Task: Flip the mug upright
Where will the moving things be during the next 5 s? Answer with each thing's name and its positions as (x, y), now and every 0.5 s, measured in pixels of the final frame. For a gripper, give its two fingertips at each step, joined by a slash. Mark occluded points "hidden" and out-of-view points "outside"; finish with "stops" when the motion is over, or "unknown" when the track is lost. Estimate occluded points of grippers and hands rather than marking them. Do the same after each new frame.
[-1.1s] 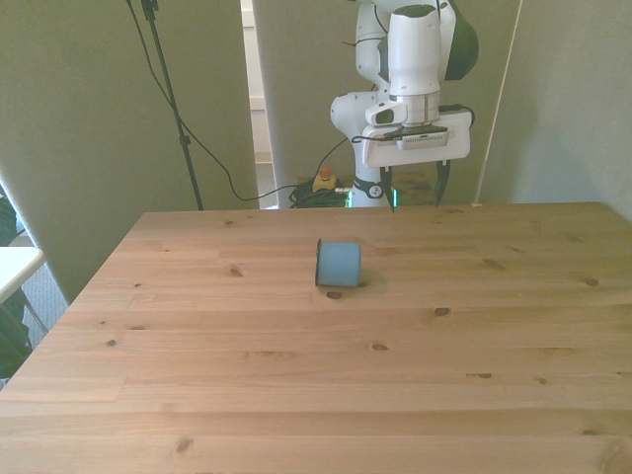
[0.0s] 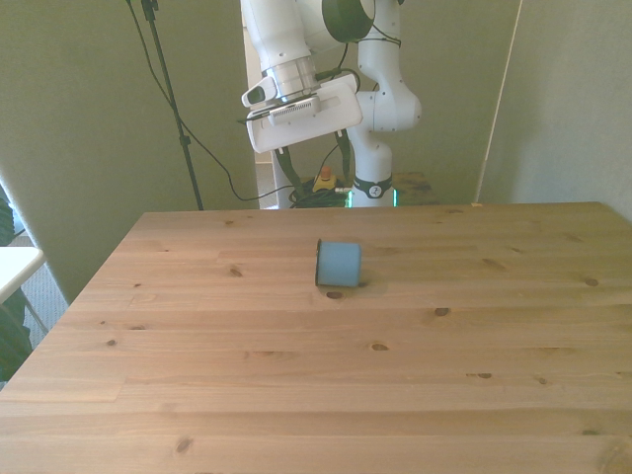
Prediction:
gripper: (304, 193)/(344, 182) (267, 215)/(305, 198) (270, 251)/(304, 227) (301, 261)/(330, 231) (324, 263)/(349, 230) (333, 261)/(356, 227) (330, 260)/(353, 225) (337, 255)/(351, 233) (340, 250)/(346, 240) (344, 245)/(345, 245) (360, 252)/(360, 252)

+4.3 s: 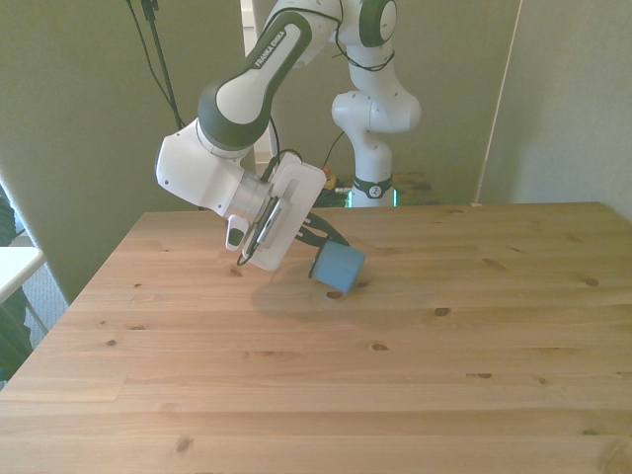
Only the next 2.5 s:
blue enamel mug: (337, 266) (337, 268) (338, 269) (338, 276) (336, 287) (332, 291)
gripper: (343, 246)/(344, 245) (350, 245)/(350, 245) (362, 253)/(362, 253) (361, 268)/(361, 268) (358, 287)/(358, 287) (355, 287)/(355, 287)

